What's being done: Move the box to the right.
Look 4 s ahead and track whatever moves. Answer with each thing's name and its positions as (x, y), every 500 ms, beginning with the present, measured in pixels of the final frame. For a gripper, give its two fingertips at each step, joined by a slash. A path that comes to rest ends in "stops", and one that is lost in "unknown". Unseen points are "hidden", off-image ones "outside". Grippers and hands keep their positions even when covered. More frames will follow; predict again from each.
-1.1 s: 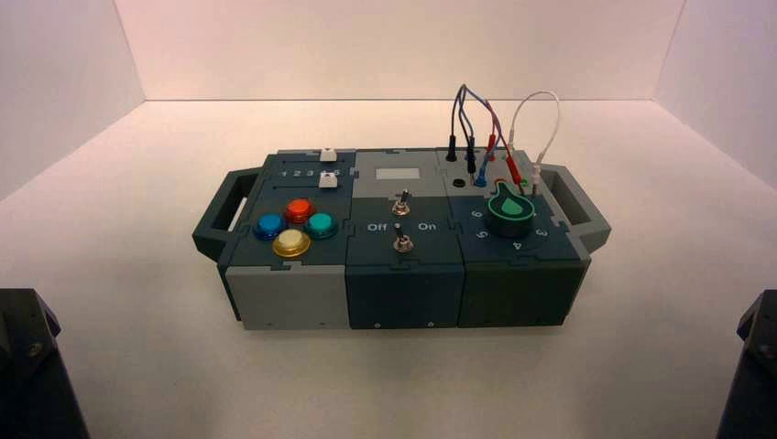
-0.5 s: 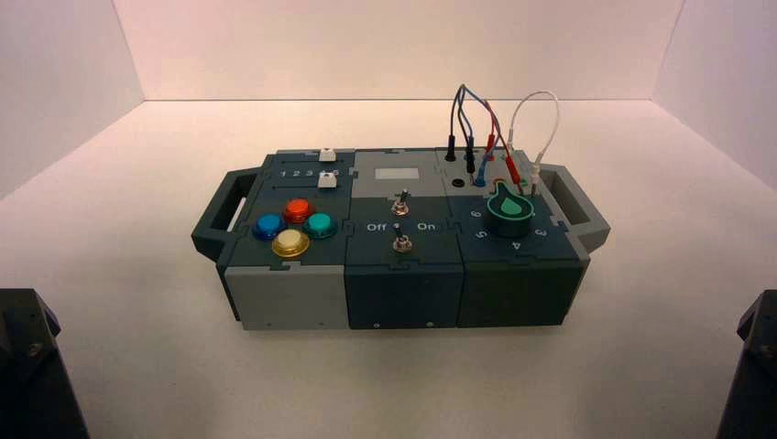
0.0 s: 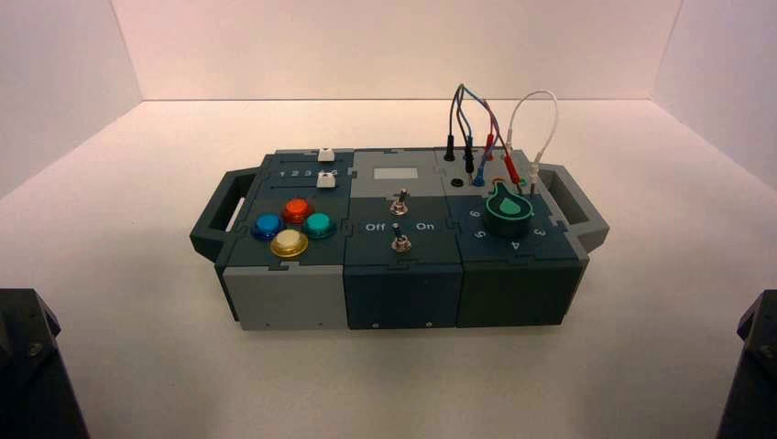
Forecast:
control box with buttons and wires: (401, 235) (401, 235) (401, 235) (401, 235) (403, 235) (410, 234) (455, 233) (509, 234) (563, 235)
robot's left gripper: outside (85, 35)/(85, 35) (137, 96)/(137, 96) (180, 174)/(180, 174) (182, 201)/(183, 201) (202, 210)/(202, 210) (254, 205)/(254, 205) (333, 203)/(334, 203) (356, 191)/(357, 191)

